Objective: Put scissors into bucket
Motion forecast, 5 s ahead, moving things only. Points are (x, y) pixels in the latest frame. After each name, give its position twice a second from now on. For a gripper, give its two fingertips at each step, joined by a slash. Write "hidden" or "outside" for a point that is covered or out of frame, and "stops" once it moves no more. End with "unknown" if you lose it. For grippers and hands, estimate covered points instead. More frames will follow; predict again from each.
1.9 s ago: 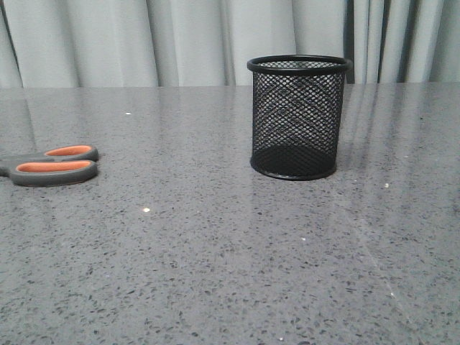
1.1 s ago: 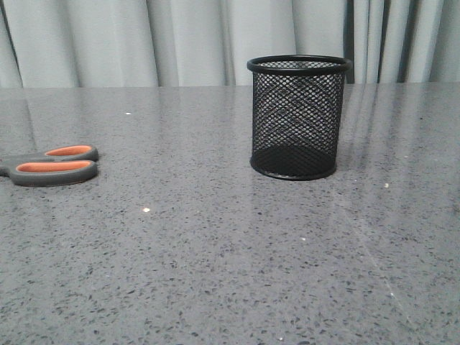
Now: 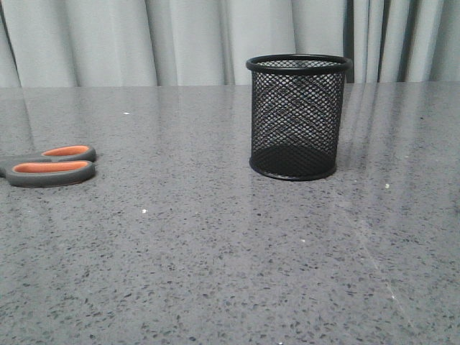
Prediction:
robot's left gripper: outside outside outside outside outside (3, 143)/outside (6, 157)/outside outside outside outside/(23, 0) outside

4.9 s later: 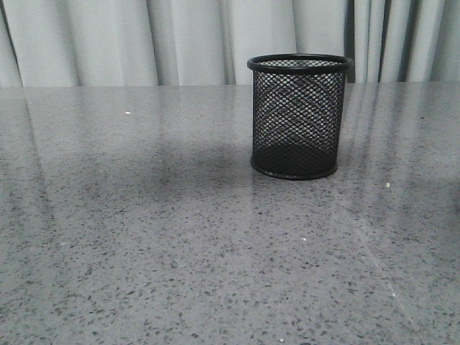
grey and orange scissors: hidden hidden hidden hidden hidden hidden hidden (333, 16) (339, 25) (340, 34) (338, 47)

